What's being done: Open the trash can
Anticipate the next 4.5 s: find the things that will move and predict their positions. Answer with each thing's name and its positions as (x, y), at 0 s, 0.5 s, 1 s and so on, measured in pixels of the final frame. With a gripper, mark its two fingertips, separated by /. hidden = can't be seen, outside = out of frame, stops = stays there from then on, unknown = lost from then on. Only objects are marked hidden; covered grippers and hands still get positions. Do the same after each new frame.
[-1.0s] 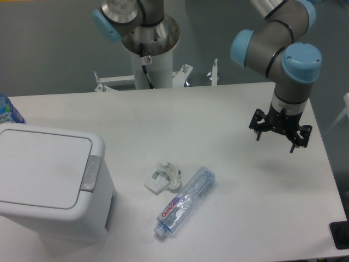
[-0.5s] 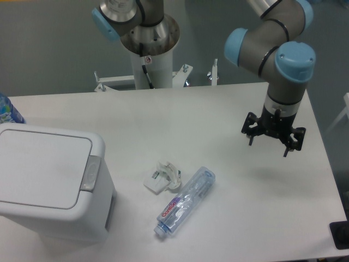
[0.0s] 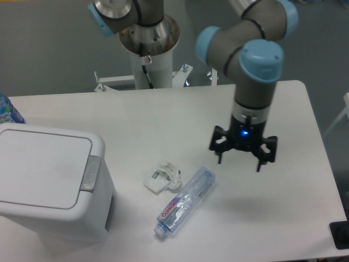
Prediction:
white trash can lid: (41, 169) (41, 169) (41, 169) (41, 169) (41, 169) (37, 166) (2, 141) (2, 145) stops
gripper: (255, 175)/(220, 168) (216, 176)/(176, 170) (177, 179)/(134, 173) (144, 192)/(100, 183) (136, 195)/(93, 187) (134, 196)/(91, 188) (134, 197)/(91, 189) (137, 196)/(92, 189) (198, 195)/(157, 191) (250, 191)/(213, 185)

